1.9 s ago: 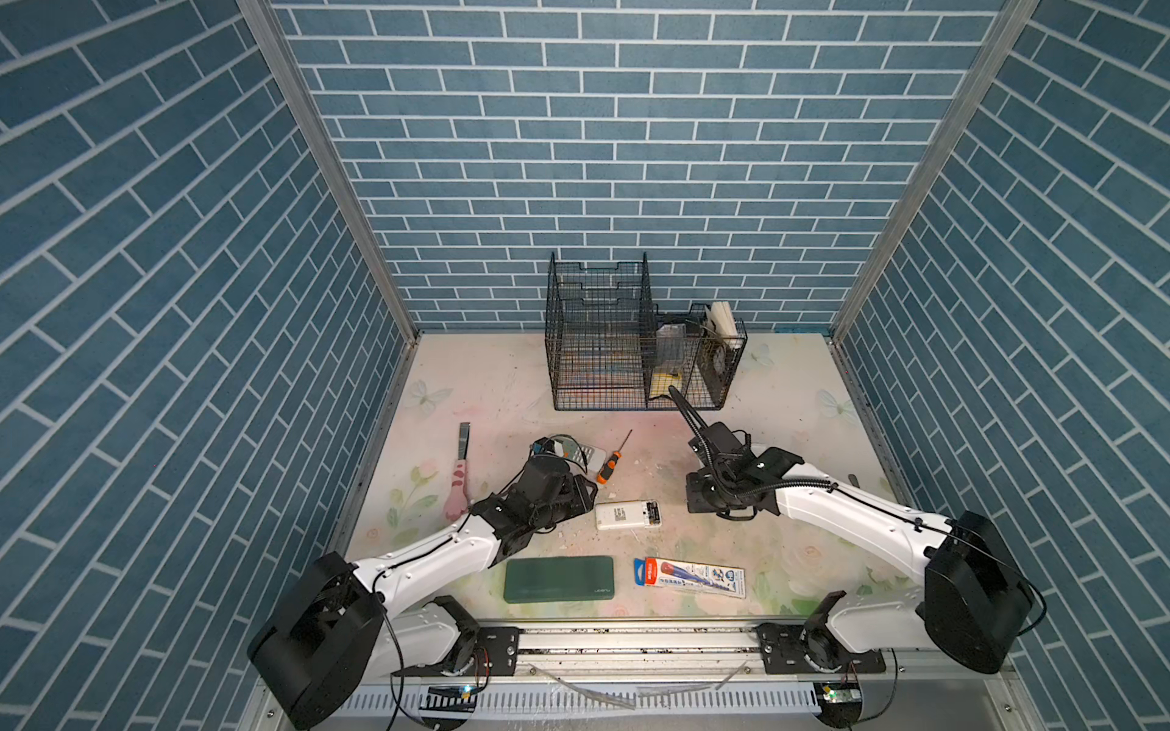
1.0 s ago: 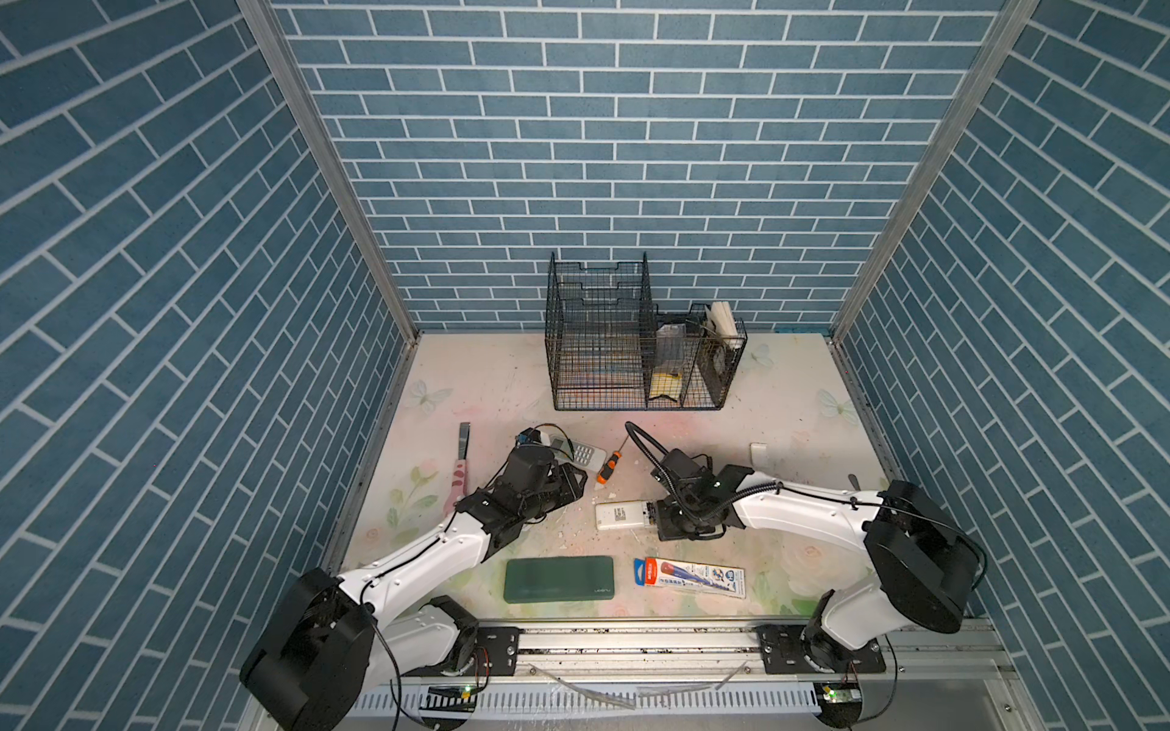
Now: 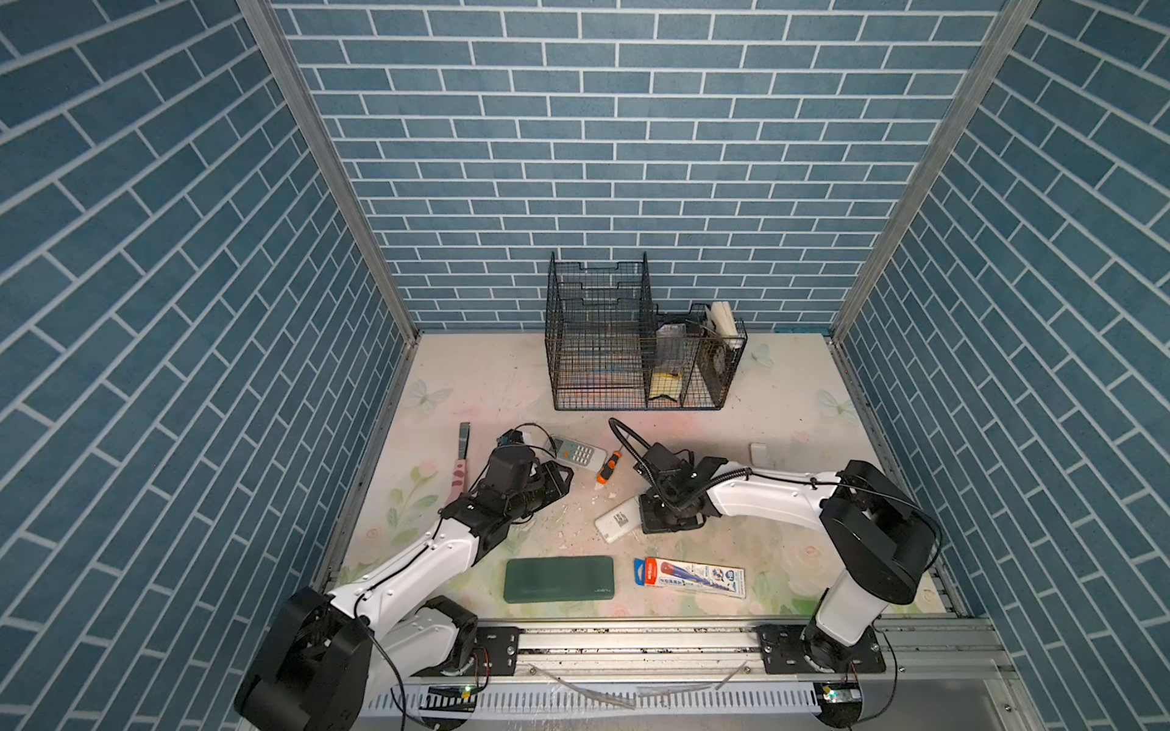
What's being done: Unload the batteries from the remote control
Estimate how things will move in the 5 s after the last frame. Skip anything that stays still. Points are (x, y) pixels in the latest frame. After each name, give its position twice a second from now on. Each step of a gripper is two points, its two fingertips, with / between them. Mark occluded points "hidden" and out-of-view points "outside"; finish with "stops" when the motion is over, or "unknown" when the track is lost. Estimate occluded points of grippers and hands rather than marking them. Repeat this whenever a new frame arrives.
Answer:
robot's left gripper: (557, 481)/(572, 472) (547, 474)/(563, 463) (550, 475)/(565, 464) (553, 472)/(568, 462) (554, 473)/(568, 463) (554, 474)/(568, 463) (555, 473)/(570, 462) (568, 457)/(582, 445) (588, 452)/(600, 443) (596, 448)/(604, 441) (599, 446)/(606, 440)
robot's right gripper: (650, 524)/(650, 524) (635, 495)/(652, 493) (606, 473)/(630, 473) (603, 465)/(626, 466) (601, 471)/(622, 472) (609, 476)/(624, 477) (620, 483)/(629, 483) (609, 471)/(618, 472) (595, 473)/(604, 473) stops

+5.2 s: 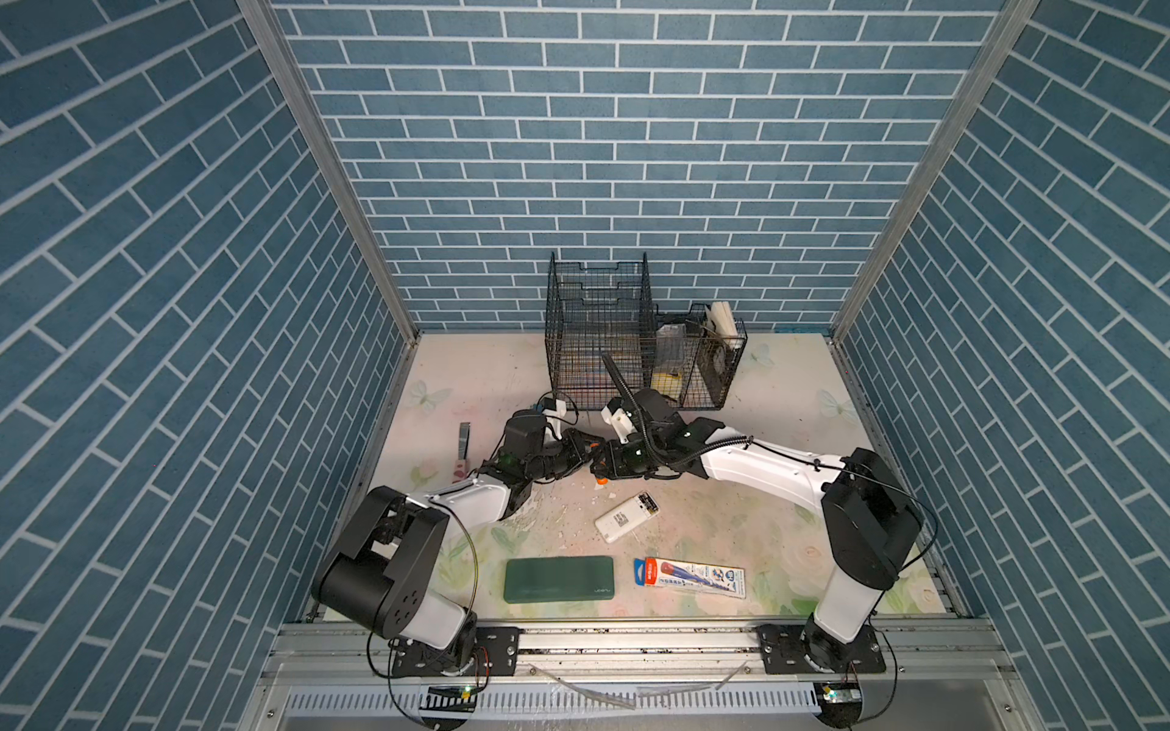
orange-handled screwdriver: (598, 459) (596, 455) (592, 431) (593, 419) (593, 411) (585, 419) (580, 426) stops
robot's left gripper: (601, 445)/(605, 441) (600, 442)/(603, 439) (597, 417)/(599, 415) (598, 398)/(599, 396) (600, 399)/(601, 397) (587, 405)/(590, 402) (577, 414)/(581, 410) stops
robot's right gripper: (591, 470)/(600, 469) (588, 467)/(603, 466) (612, 442)/(626, 447) (611, 425)/(621, 432) (611, 425)/(621, 432) (603, 434)/(616, 438) (587, 437)/(600, 438) (584, 438)/(596, 438) (581, 432)/(592, 432) stops

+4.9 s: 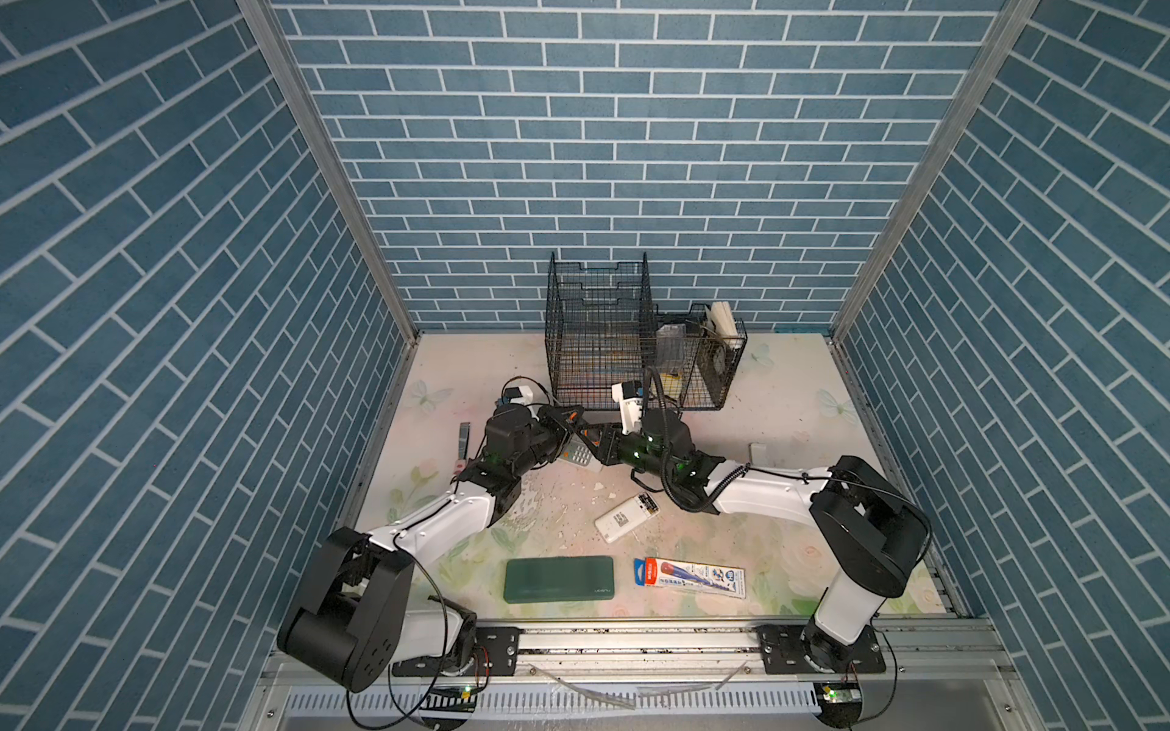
orange-handled screwdriver: (581, 431) (600, 436) (619, 440) (641, 450) (666, 462) (690, 466) (709, 470) (707, 472) (705, 474) (698, 477) (689, 485)
robot's left gripper: (581, 413)/(583, 409) (582, 417)/(585, 411) (570, 428)/(583, 416) (564, 436)/(579, 424) (567, 468)/(596, 463) (595, 498)/(625, 515) (592, 511)/(623, 537) (590, 516)/(616, 542) (592, 518)/(616, 541) stops
robot's right gripper: (578, 428)/(585, 428) (582, 430)/(588, 430) (610, 434)/(616, 435) (635, 446)/(642, 446) (672, 464)/(679, 465) (705, 468)/(712, 471) (708, 466)/(715, 469) (707, 469)/(713, 472) (701, 469)/(707, 472) (695, 473)/(701, 476) (682, 478)/(688, 481)

